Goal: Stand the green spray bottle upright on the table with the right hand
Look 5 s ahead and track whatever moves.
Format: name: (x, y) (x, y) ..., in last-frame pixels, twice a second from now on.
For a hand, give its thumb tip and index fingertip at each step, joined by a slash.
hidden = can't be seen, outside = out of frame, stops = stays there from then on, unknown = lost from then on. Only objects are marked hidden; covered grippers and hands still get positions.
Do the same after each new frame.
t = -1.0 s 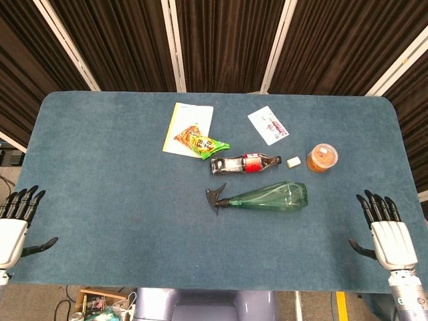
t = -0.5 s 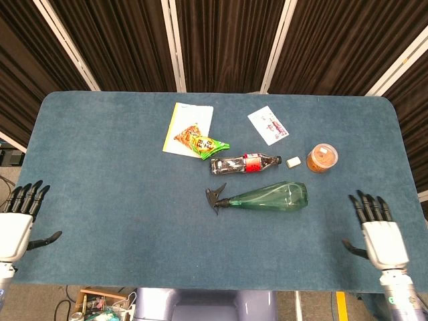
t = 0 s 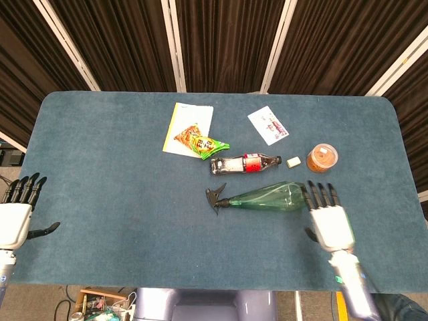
green spray bottle: (263, 197) (263, 197) (263, 197) (266, 198) (275, 192) (280, 187) (279, 184) (312, 183) (320, 197) (292, 206) (281, 209)
left robot hand: (60, 223)/(46, 177) (54, 223)/(38, 177) (45, 220)/(25, 174) (40, 218)/(19, 173) (38, 219)/(15, 174) (41, 221)/(19, 175) (48, 221)/(29, 175) (53, 223)/(37, 177) (53, 225)/(38, 178) stops
right robot hand: (306, 229)/(301, 187) (276, 223)/(266, 183) (259, 219)/(247, 186) (255, 212)/(246, 178) (262, 207)/(255, 184) (269, 203)/(260, 178) (272, 196)/(273, 169) (308, 191)/(310, 160) (316, 205)/(318, 180) (287, 218)/(288, 194) (277, 222)/(278, 195)

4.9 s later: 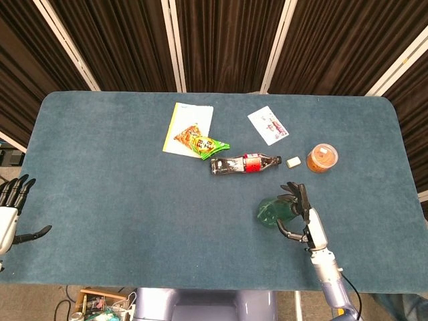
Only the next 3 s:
green spray bottle: (282, 209) (280, 212) (283, 218) (283, 213) (278, 200) stops
right robot hand: (278, 220)/(278, 197) (274, 228)/(280, 190) (273, 231)/(280, 188) (272, 226)/(278, 181) (271, 218)/(278, 173) (285, 224)/(294, 179) (344, 233)/(348, 190)

